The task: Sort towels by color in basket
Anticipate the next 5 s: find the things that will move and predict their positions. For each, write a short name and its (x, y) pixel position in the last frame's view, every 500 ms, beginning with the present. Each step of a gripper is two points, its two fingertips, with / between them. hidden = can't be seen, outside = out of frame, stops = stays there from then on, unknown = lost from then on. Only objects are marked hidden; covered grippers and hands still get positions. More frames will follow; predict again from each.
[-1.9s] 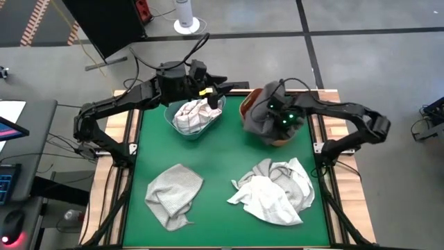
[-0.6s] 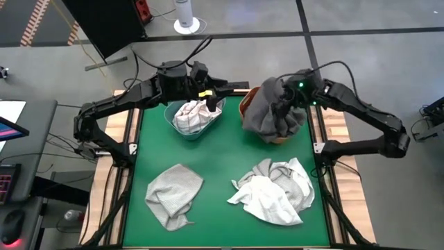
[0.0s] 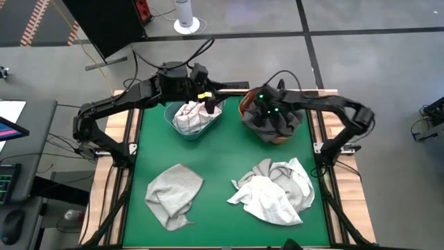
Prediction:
dark gray towel: (273, 119) (274, 118) (274, 116) (272, 111) (275, 113) (277, 114) (278, 114) (279, 114) (280, 110) stops
robot's left gripper: (226, 86)/(231, 93) (221, 86)/(226, 93) (221, 86)/(226, 93) (221, 87)/(226, 95) (206, 79)/(212, 88) (201, 83)/(207, 91) (204, 89)/(210, 98) (204, 91)/(209, 100) (204, 90)/(209, 99) (202, 93)/(208, 101) (202, 94)/(208, 103)
robot's right gripper: (255, 117)/(262, 110) (259, 107)/(266, 101) (255, 119)/(260, 109) (250, 133)/(252, 122) (257, 127)/(259, 122) (266, 109)/(267, 109) (260, 121)/(260, 120) (263, 114)/(266, 111) (274, 89)/(284, 84) (277, 89)/(286, 87) (280, 85)/(280, 85)

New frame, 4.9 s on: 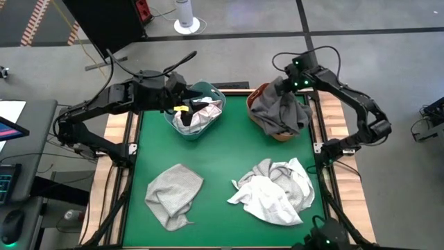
light gray towel: (258, 177) (258, 177) (258, 177) (258, 177) (258, 177) (258, 177) (258, 177) (258, 177) (258, 177) (258, 177) (253, 163)
white towel: (266, 200) (266, 200) (266, 200) (266, 200) (266, 200) (266, 200) (266, 200) (266, 200) (266, 200) (266, 200) (261, 192)
robot's left gripper: (202, 94)/(208, 103) (202, 93)/(207, 102) (202, 94)/(208, 103) (204, 98)/(210, 108) (203, 96)/(209, 105) (204, 96)/(210, 105) (204, 96)/(210, 105) (204, 96)/(209, 106) (204, 98)/(210, 107) (206, 108)/(210, 118) (203, 110)/(208, 121)
robot's right gripper: (280, 87)/(280, 86) (277, 86)/(277, 86) (262, 107)/(263, 107) (259, 109)/(262, 107) (277, 109)/(285, 102) (279, 130)/(286, 124) (281, 117)/(288, 111) (274, 139)/(275, 129) (269, 168)/(267, 158) (267, 171)/(265, 166) (260, 154)/(260, 154)

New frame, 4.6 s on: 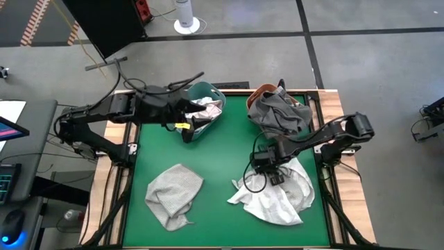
light gray towel: (258, 177) (252, 159) (246, 142) (236, 126) (213, 115) (190, 104) (192, 112) (192, 115) (192, 119) stops
white towel: (266, 200) (260, 190) (254, 180) (248, 172) stops
light gray towel: (285, 185) (280, 179) (276, 173) (272, 168) stops
white towel: (293, 183) (289, 178) (285, 173) (282, 169) stops
robot's left gripper: (206, 109)/(210, 119) (206, 110)/(211, 121) (235, 116)/(240, 126) (244, 112)/(247, 118) (210, 84)/(211, 84) (194, 84)/(195, 84) (205, 97)/(206, 98) (201, 112)/(202, 112) (200, 112)/(206, 115) (194, 101)/(202, 107) (175, 105)/(183, 111)
robot's right gripper: (266, 169)/(265, 168) (258, 144)/(258, 144) (245, 112)/(245, 112) (235, 117)/(235, 115) (246, 109)/(247, 103) (238, 118)/(239, 109) (239, 137)/(239, 128) (248, 147)/(248, 138) stops

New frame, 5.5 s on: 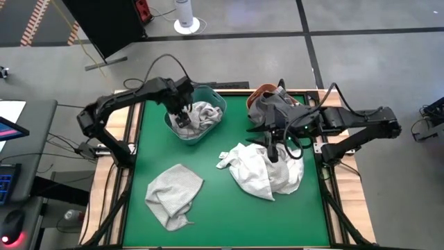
gray waffle towel: (173, 196) (173, 196) (173, 196) (173, 196) (175, 195) (181, 188) (187, 182) (191, 164) (192, 130) (192, 116) (194, 119)
robot's left gripper: (178, 112)/(184, 120) (178, 128)/(183, 136) (186, 119)/(191, 127) (179, 138)/(182, 148) (161, 180)/(161, 192) (152, 188)/(157, 198) (172, 185)/(172, 186) (188, 115)/(188, 115) (190, 95)/(190, 95) (198, 95)/(198, 95) (205, 112)/(205, 112)
robot's right gripper: (247, 141)/(247, 132) (246, 141)/(247, 131) (247, 140)/(247, 131) (249, 137)/(250, 128) (248, 131)/(250, 122) (248, 131)/(250, 122) (248, 131)/(250, 122) (246, 128)/(248, 119) (245, 127)/(246, 118) (245, 133)/(246, 125) (243, 137)/(244, 129)

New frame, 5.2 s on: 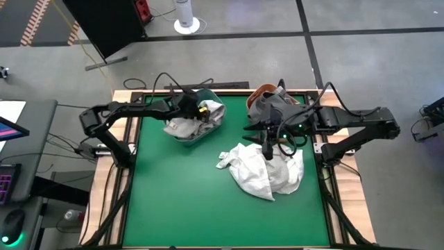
white towel: (248, 170) (248, 170) (248, 170) (248, 170) (248, 170) (248, 170) (243, 155) (235, 137) (228, 118) (234, 116) (231, 115)
light gray towel: (272, 168) (272, 168) (272, 168) (272, 168) (272, 168) (272, 168) (265, 158) (257, 145) (248, 133) (244, 135) (241, 136)
white towel: (282, 169) (282, 169) (282, 169) (282, 169) (282, 169) (282, 169) (280, 168) (277, 167) stops
robot's left gripper: (203, 112)/(206, 113) (199, 98)/(206, 101) (200, 118)/(206, 115) (206, 125)/(213, 123) (202, 114)/(208, 111) (194, 103)/(199, 102) (188, 108)/(193, 108) (194, 109)/(198, 110) (219, 109)/(220, 114) (235, 106)/(237, 113) (230, 109)/(230, 109)
robot's right gripper: (243, 137)/(244, 129) (243, 137)/(244, 128) (243, 137)/(244, 129) (243, 139)/(244, 130) (248, 140)/(249, 132) (254, 159)/(254, 151) (253, 164)/(253, 163) (241, 139)/(241, 139) (230, 100)/(230, 100) (230, 95)/(230, 94) (243, 119)/(244, 117)

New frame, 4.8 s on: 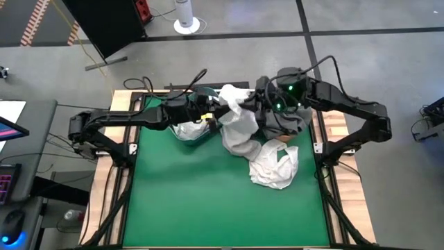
white towel: (237, 115) (219, 112) (199, 103) (190, 87) (187, 105) (189, 116) (190, 123) stops
robot's left gripper: (234, 105)/(234, 106) (208, 92)/(208, 92) (194, 88)/(194, 88) (180, 68)/(180, 68) (191, 100)/(191, 100) (200, 132)/(200, 132) (197, 136)/(198, 136) (199, 125)/(206, 129) (206, 104)/(212, 110) (197, 124)/(204, 127) (205, 97)/(211, 103)
robot's right gripper: (237, 105)/(238, 103) (249, 132)/(250, 126) (253, 138)/(254, 131) (253, 139)/(255, 132) (251, 136)/(253, 129) (251, 142)/(253, 134) (252, 144)/(253, 136) (252, 143)/(253, 135) (252, 141)/(253, 133) stops

